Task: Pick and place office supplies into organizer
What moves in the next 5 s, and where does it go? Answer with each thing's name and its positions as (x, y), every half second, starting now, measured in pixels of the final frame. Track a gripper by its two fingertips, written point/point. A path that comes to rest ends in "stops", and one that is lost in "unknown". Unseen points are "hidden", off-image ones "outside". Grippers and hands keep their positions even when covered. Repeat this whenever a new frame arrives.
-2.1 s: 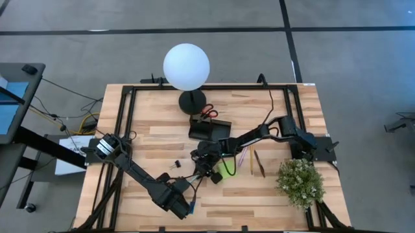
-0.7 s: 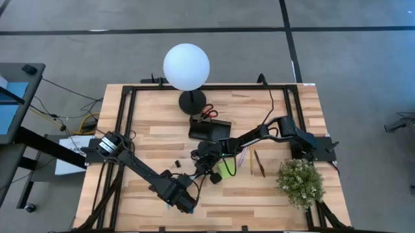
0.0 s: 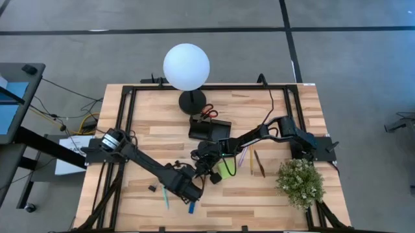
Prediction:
mint green pen: (197, 174) (199, 171) (207, 158) (210, 126) (209, 115) (206, 118) (204, 118) (203, 117) (202, 116) (202, 116) (207, 120)
robot's left gripper: (178, 182)/(180, 185) (172, 161)/(175, 164) (178, 151)/(181, 154) (179, 144)/(182, 148) (179, 142)/(182, 145) (175, 136)/(178, 139) (175, 131)/(178, 135) (175, 126)/(179, 130) stops
robot's right gripper: (197, 178)/(197, 178) (195, 174)/(195, 173) (205, 156)/(204, 155) (221, 117)/(221, 116) (222, 109)/(222, 109) (216, 114)/(216, 114) (214, 111)/(213, 111) (212, 113)/(212, 113) (211, 110)/(208, 109) (210, 108)/(207, 105) (230, 102)/(229, 97)

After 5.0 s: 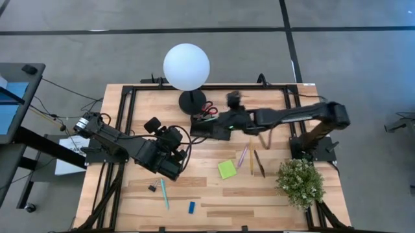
robot's right gripper: (230, 102)/(229, 97) (244, 139)/(244, 135) (251, 145)/(251, 141) (253, 156)/(253, 152) (253, 168)/(250, 165) (254, 174)/(252, 173) (250, 173)/(247, 172) (246, 168)/(244, 167) (241, 169)/(239, 167) stops

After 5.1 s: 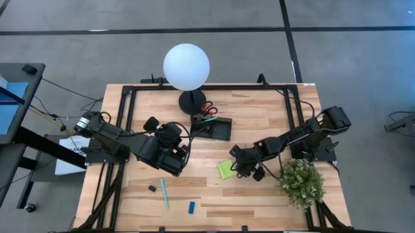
robot's right gripper: (240, 170)/(238, 168) (241, 169)/(239, 167) (240, 169)/(240, 168) (235, 169)/(234, 169) (223, 167)/(223, 167) (236, 166)/(236, 166) (238, 166)/(238, 165) (240, 165)/(237, 160) (238, 166)/(235, 162) stops

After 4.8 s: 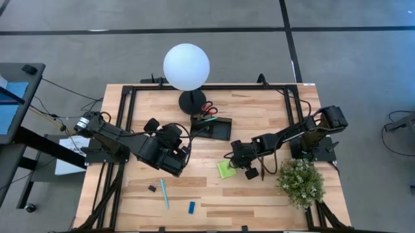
yellow pencil: (242, 159) (237, 160) (232, 147) (205, 119) (195, 112) (194, 111) (194, 109) (194, 110) (195, 113) (197, 115) (198, 117)
robot's left gripper: (175, 128)/(179, 131) (175, 127)/(179, 130) (176, 124)/(180, 127) (172, 116)/(176, 119) (163, 105)/(168, 109) (164, 108)/(168, 111) (164, 109)/(168, 113) stops
robot's right gripper: (237, 166)/(236, 165) (232, 167)/(232, 166) (221, 149)/(221, 148) (211, 118)/(211, 117) (193, 109)/(193, 109) (190, 104)/(190, 104) (189, 106)/(189, 106) (190, 108)/(190, 107) (193, 115)/(194, 111) (190, 111)/(192, 106) (208, 132)/(208, 127)

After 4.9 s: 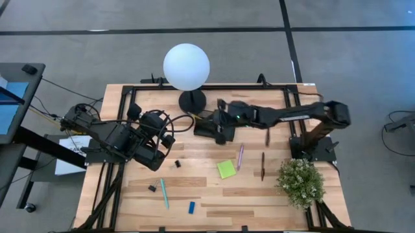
robot's left gripper: (165, 111)/(169, 115) (165, 123)/(168, 127) (164, 139)/(168, 141) (168, 139)/(172, 142) stops
robot's right gripper: (203, 126)/(203, 121) (229, 137)/(229, 131) (244, 142)/(245, 137) (253, 154)/(254, 150) (265, 152)/(267, 149) (264, 156)/(267, 153) (262, 157)/(265, 156) (261, 158)/(264, 157) (260, 157)/(262, 155) (249, 156)/(250, 154) (263, 156)/(265, 155)

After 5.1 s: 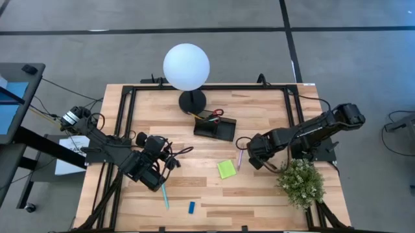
dark brown pen: (268, 164) (270, 164) (270, 164) (270, 165) (269, 165) (269, 165) (247, 143) (217, 118) (210, 113) stops
robot's right gripper: (262, 157)/(264, 155) (263, 158)/(265, 156) (261, 158)/(262, 157) (261, 160)/(263, 158) (258, 158)/(260, 155) (253, 153)/(253, 152) (228, 139)/(228, 138) (211, 111)/(211, 110) (200, 105)/(200, 104) (197, 104)/(198, 101) (197, 102)/(199, 98)

